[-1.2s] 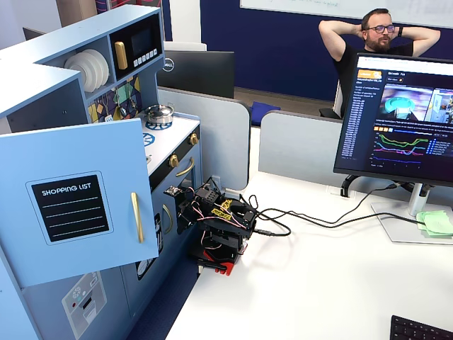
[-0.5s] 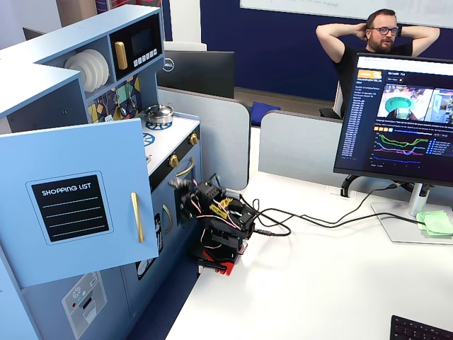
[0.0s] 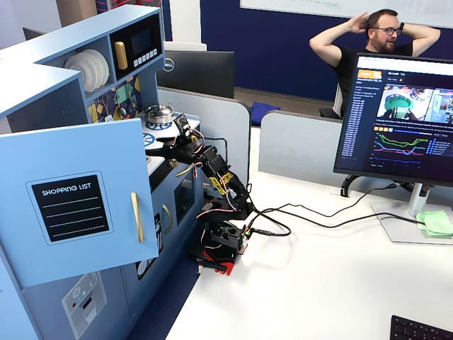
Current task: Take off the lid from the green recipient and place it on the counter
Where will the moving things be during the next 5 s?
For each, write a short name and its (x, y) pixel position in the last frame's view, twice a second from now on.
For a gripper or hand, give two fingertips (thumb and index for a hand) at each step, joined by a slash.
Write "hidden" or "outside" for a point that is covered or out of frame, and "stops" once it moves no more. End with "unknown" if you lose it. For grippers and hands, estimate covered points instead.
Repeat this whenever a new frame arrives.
green lid: hidden hidden hidden hidden hidden (108, 121) (123, 129) (138, 136) (147, 141) stops
black robot gripper: (145, 152)/(156, 140) (137, 153)/(144, 140) (129, 153)/(133, 140) (124, 151)/(126, 141) (121, 149)/(122, 144) (119, 126)/(120, 123) (132, 133)/(133, 130) (145, 140)/(145, 137) (153, 145)/(150, 139) (154, 144)/(148, 138) (156, 187)/(154, 185)
hand on the left: (365, 26)/(369, 14) (366, 27)/(370, 16) (366, 27)/(372, 17) (368, 29)/(374, 19) (371, 31)/(378, 22) (372, 23)/(382, 14) (377, 17)/(385, 9) (381, 10)/(388, 4) (380, 8)/(386, 3) (374, 11)/(381, 6) (377, 9)/(384, 4)
hand on the right: (388, 33)/(380, 25) (388, 33)/(380, 25) (389, 33)/(381, 24) (389, 34)/(381, 26) (388, 36)/(380, 28) (391, 30)/(383, 21) (390, 21)/(382, 14) (389, 12)/(381, 6) (386, 8)/(378, 3) stops

